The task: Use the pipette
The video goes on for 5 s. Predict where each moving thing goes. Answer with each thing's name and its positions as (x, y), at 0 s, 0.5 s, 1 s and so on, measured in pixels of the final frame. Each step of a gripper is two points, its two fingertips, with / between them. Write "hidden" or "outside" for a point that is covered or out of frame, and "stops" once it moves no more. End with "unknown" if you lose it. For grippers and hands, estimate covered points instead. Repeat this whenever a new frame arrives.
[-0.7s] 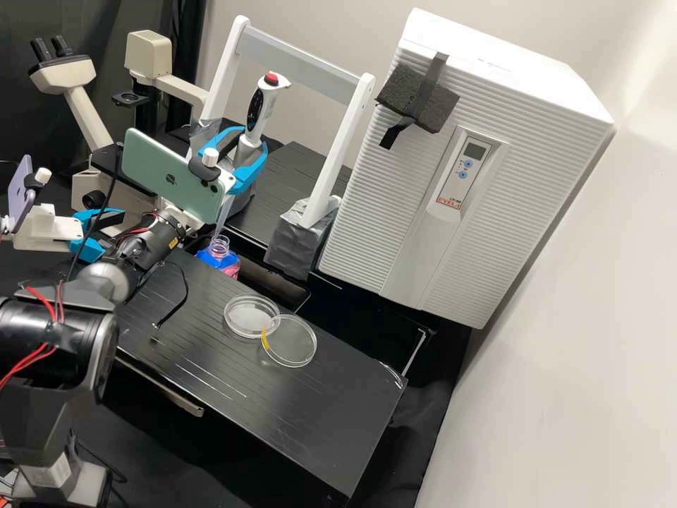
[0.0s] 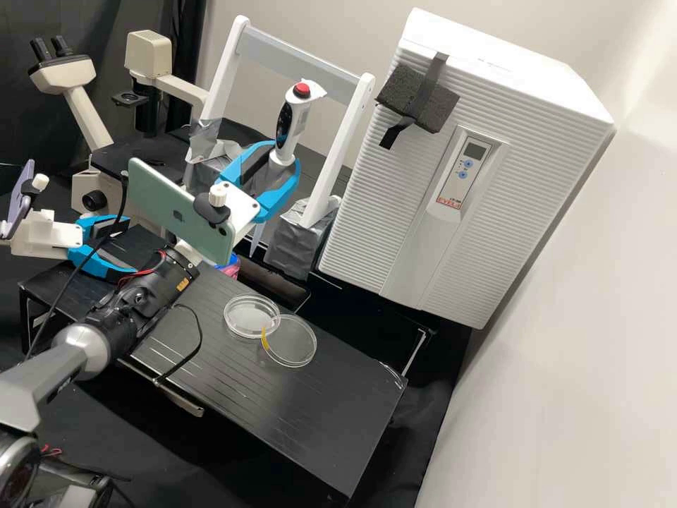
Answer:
white pipette with red button: (280, 162) (283, 181) (285, 200) (261, 157) (259, 111) (265, 80) (273, 103) (280, 106) (275, 105) (274, 104) (273, 111)
robot's left gripper: (118, 271)/(117, 222) (121, 272)/(129, 220) (123, 271)/(133, 219) (123, 254)/(128, 204) (127, 198)/(105, 152) (122, 174)/(91, 127) stops
robot's right gripper: (293, 168)/(266, 148) (306, 208)/(281, 188) (301, 210)/(276, 192) (275, 156)/(247, 140) (264, 107)/(236, 96) (281, 78)/(253, 69) (299, 99)/(274, 89) (289, 99)/(264, 89) (290, 98)/(265, 86) (286, 96)/(261, 84) (286, 102)/(262, 91)

